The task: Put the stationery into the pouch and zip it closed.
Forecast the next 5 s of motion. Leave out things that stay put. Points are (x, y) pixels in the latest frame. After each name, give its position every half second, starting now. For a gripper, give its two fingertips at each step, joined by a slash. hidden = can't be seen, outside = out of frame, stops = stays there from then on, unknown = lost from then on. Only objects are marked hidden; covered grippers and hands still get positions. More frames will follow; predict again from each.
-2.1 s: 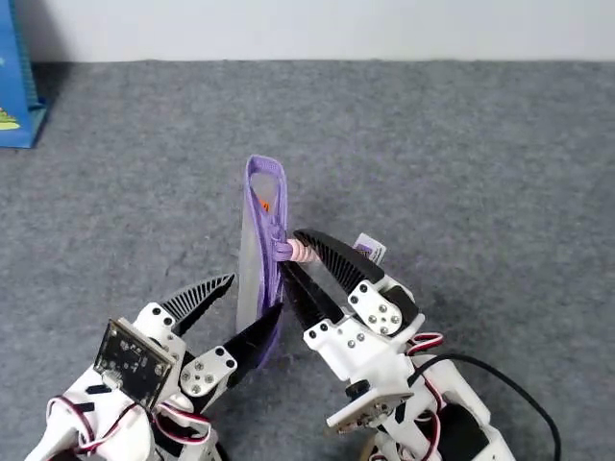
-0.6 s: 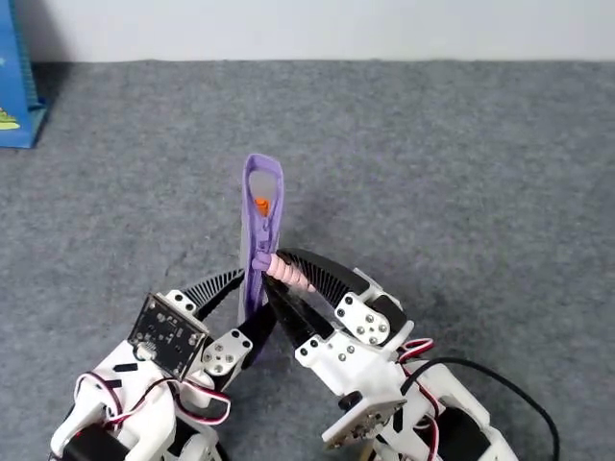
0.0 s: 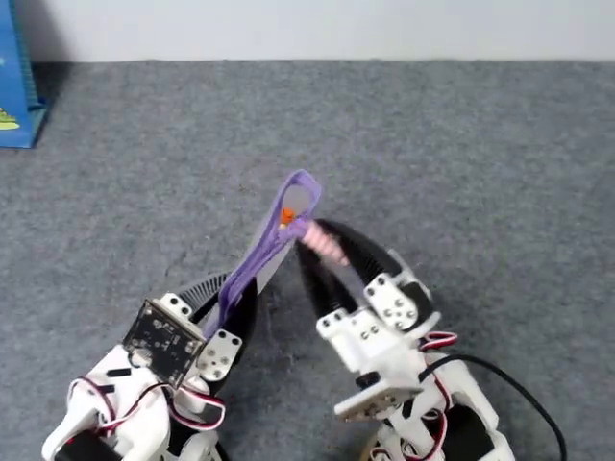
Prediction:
purple mesh zipper pouch: (255, 268) (251, 274) (240, 271) (236, 267) (236, 266) (236, 266) (235, 265) (235, 265) (235, 265) (239, 268) (243, 269)
left gripper: (239, 273)/(255, 277) (234, 273)/(245, 278) (206, 268)/(218, 270) (201, 266)/(213, 268) (202, 267)/(215, 269) (204, 268)/(217, 270) (205, 269)/(218, 271) (205, 269)/(218, 270) (205, 268)/(218, 270) (209, 269)/(222, 271) (214, 267)/(228, 271)
right gripper: (297, 239)/(314, 220) (340, 224)/(357, 199) (404, 194)/(416, 185) (416, 194)/(429, 186) (357, 236)/(382, 214) (299, 277)/(335, 241) (260, 293)/(305, 248) (251, 266)/(293, 225) (266, 230)/(295, 201) (316, 196)/(334, 173) (343, 183)/(359, 157)

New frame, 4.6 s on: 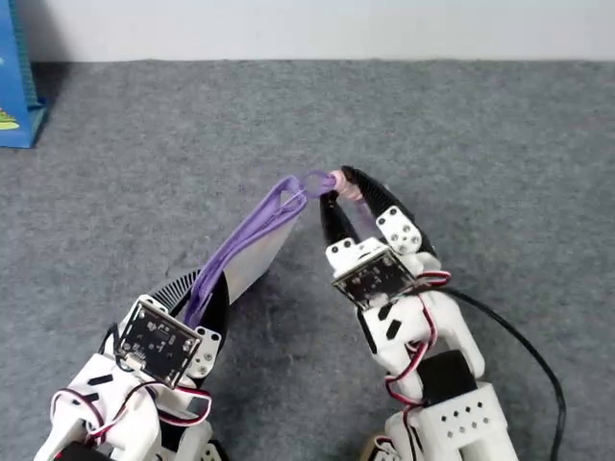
purple mesh zipper pouch: (241, 269) (243, 269) (228, 261) (201, 249) (194, 247) (188, 244) (184, 238) (178, 235) (161, 235) (145, 250) (145, 250)
left gripper: (210, 269)/(224, 271) (215, 267)/(229, 271) (194, 251)/(225, 256) (125, 230)/(188, 229) (47, 236)/(117, 217) (29, 234)/(100, 212) (71, 223)/(137, 207) (88, 217)/(152, 205) (57, 227)/(116, 212) (59, 251)/(72, 242) (148, 259)/(160, 259)
right gripper: (325, 192)/(343, 166) (348, 181)/(363, 155) (364, 192)/(413, 159) (364, 226)/(462, 184) (358, 245)/(447, 203) (329, 273)/(407, 223) (284, 310)/(347, 251) (268, 320)/(325, 262) (312, 272)/(371, 244) (315, 270)/(340, 255) (366, 265)/(373, 264)

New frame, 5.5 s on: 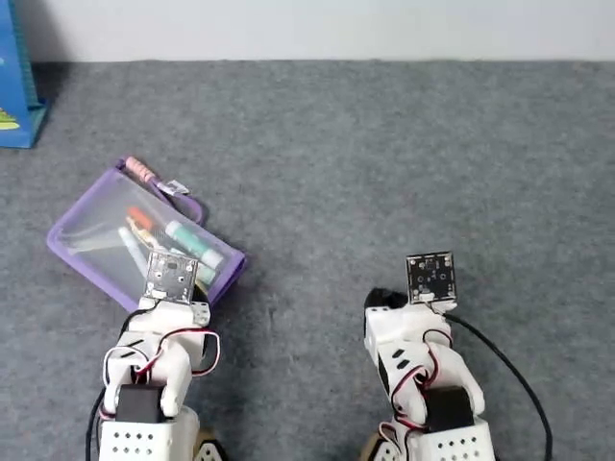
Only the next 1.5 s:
left gripper: (180, 279)/(191, 280) (175, 291)/(186, 293) (171, 304)/(182, 306) (168, 309)/(179, 311)
right gripper: (370, 292)/(378, 289) (371, 311)/(379, 308) (372, 330)/(380, 328) (372, 337)/(381, 335)

